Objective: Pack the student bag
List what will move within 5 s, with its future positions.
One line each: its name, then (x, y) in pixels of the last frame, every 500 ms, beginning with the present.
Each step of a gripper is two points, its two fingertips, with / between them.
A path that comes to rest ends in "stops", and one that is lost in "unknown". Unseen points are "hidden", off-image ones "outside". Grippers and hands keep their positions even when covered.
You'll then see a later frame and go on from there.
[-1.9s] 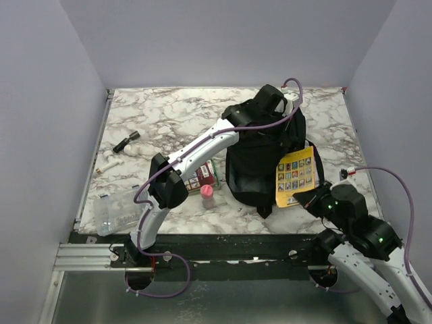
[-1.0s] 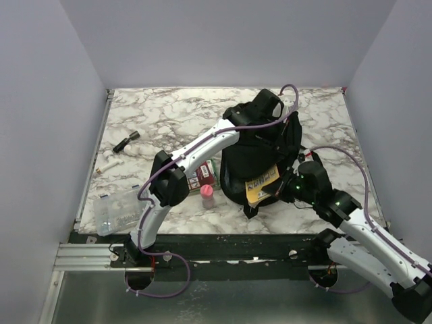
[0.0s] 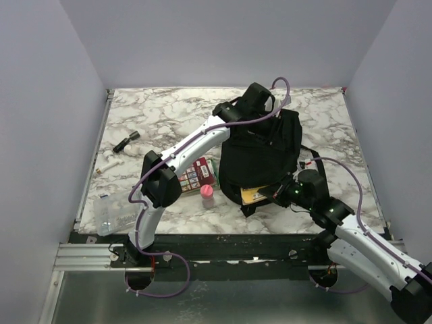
black backpack: (261, 157) (261, 155) (261, 154) (261, 153) (261, 152) (261, 151) (260, 148) (261, 152) stops
yellow book: (256, 181) (257, 179) (259, 178) (260, 176) (261, 175) (263, 172) (269, 153) (270, 153) (267, 157) (271, 159) hidden
robot's left gripper: (280, 148)/(284, 149) (248, 163)/(265, 176) (244, 170)/(257, 188) (254, 166)/(254, 167) (255, 167)/(260, 174) (252, 169)/(254, 171) (266, 138)/(266, 138) (277, 134)/(277, 134) (282, 141)/(282, 141) (281, 149)/(281, 149) (283, 152)/(283, 152)
robot's right gripper: (260, 190)/(260, 190) (263, 187)/(263, 187) (263, 188)/(263, 188) (264, 187)/(264, 187) (264, 185)/(264, 185) (264, 184)/(264, 184) (274, 160)/(274, 160) (276, 161)/(276, 161) (270, 163)/(272, 166) (277, 161)/(278, 170) (274, 161)/(274, 161)

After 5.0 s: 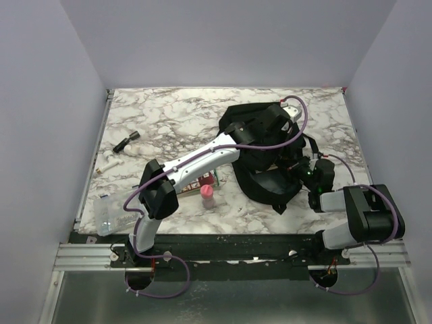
robot's left gripper: (283, 152)/(283, 152) (284, 147)/(284, 147) (280, 147)/(280, 147) (278, 145)/(278, 145) (279, 149)/(279, 149) (278, 151)/(278, 151) (278, 151)/(278, 151) (274, 152)/(283, 159) (201, 142)/(221, 149) (154, 178)/(172, 166) (158, 185)/(173, 170)
robot's right gripper: (273, 161)/(273, 161) (273, 149)/(273, 155) (273, 153)/(275, 160) (263, 161)/(263, 161) (266, 150)/(269, 159) (269, 146)/(274, 160) (277, 155)/(289, 167) (301, 137)/(319, 147) (264, 134)/(282, 137) (204, 168)/(218, 166) (199, 173)/(213, 173)

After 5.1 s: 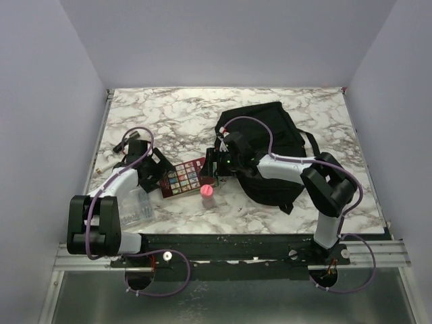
dark red book: (187, 178) (189, 175) (190, 170) (192, 168) (204, 145) (222, 157) (237, 161) (261, 153) (301, 150) (341, 147) (365, 146)
robot's left gripper: (160, 185)/(175, 170) (165, 180)/(175, 169) (167, 166)/(170, 163) (174, 161)/(174, 161) (183, 137)/(183, 137) (199, 145)/(199, 145) (216, 148)/(216, 148) (212, 151)/(218, 150) (242, 166)/(258, 180) (272, 174)/(279, 192) (269, 181)/(271, 186)
robot's right gripper: (200, 175)/(213, 174) (199, 173)/(212, 173) (199, 173)/(213, 173) (201, 174)/(215, 174) (232, 149)/(244, 149) (240, 164)/(241, 163) (251, 175)/(249, 175) (276, 141)/(276, 141) (338, 150)/(338, 150) (358, 157)/(358, 157) (358, 157)/(358, 157)

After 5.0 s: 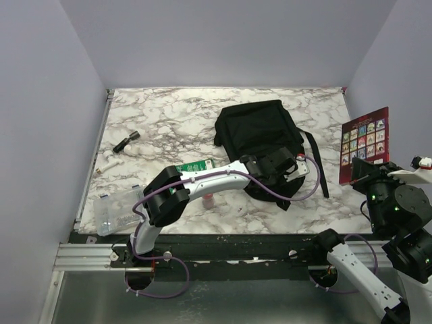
dark red book: (365, 146) (345, 153) (316, 159) (283, 165) hidden hidden hidden hidden hidden hidden hidden
robot's left gripper: (270, 181)/(271, 183) (275, 166)/(275, 166) (264, 140)/(264, 140) (270, 144)/(270, 144) (270, 146)/(270, 146) (271, 148)/(271, 148) (269, 148)/(269, 148) (269, 149)/(269, 149) (270, 150)/(270, 150) (269, 148)/(270, 148) (249, 151)/(263, 156)
robot's right gripper: (357, 157)/(358, 158) (343, 162)/(343, 162) (304, 179)/(304, 179) (276, 179)/(276, 180) (266, 162)/(267, 165) (255, 171)/(260, 180) (260, 154)/(260, 156) (259, 161)/(265, 172) (262, 160)/(267, 166) (272, 157)/(279, 165) (293, 141)/(307, 147)

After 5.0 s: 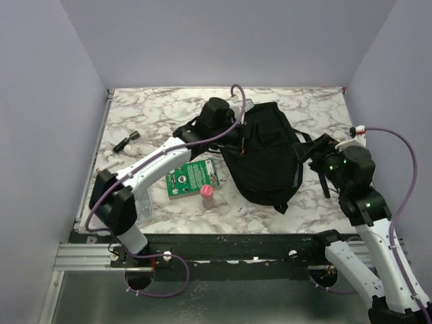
green book: (192, 178) (192, 178) (192, 178) (192, 177) (194, 174) (198, 168) (200, 166) (198, 160) (203, 155) (211, 156) (216, 154)
robot's left gripper: (253, 151)/(268, 154) (174, 160)/(193, 155) (165, 182)/(181, 170) (170, 187)/(181, 176) (174, 181)/(175, 181) (178, 167)/(178, 166) (183, 164)/(184, 163) (183, 160)/(184, 160) (186, 153)/(187, 153) (188, 152)/(189, 152) (190, 149)/(190, 149)
robot's right gripper: (295, 144)/(308, 152) (224, 156)/(238, 157) (208, 168)/(222, 169) (209, 176)/(222, 177) (211, 175)/(219, 176) (211, 175)/(219, 176) (211, 176)/(219, 177) (212, 171)/(227, 170) (219, 144)/(231, 138) (227, 164)/(227, 157) (232, 159)/(230, 159)

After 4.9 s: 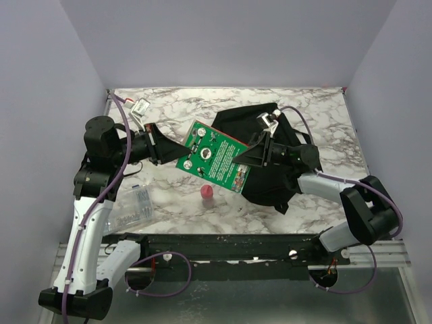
green book: (215, 157) (223, 143) (225, 151) (227, 159) (230, 155) (232, 147) (232, 152) (283, 128) (344, 130) (357, 141) (348, 152)
robot's left gripper: (190, 149)/(190, 149) (173, 150)/(186, 152) (176, 147)/(191, 151) (204, 166)/(205, 169) (203, 155)/(203, 156) (207, 150)/(207, 150) (207, 154)/(207, 154) (205, 158)/(215, 161) (250, 176)/(265, 190) (269, 184)/(280, 197) (271, 186)/(271, 186)
robot's right gripper: (232, 159)/(229, 159) (239, 147)/(239, 148) (241, 161)/(241, 160) (248, 168)/(246, 167) (248, 166)/(243, 165) (249, 163)/(243, 162) (245, 161)/(243, 161) (276, 125)/(279, 126) (347, 144)/(350, 146) (358, 158)/(362, 160) (345, 165)/(348, 167)

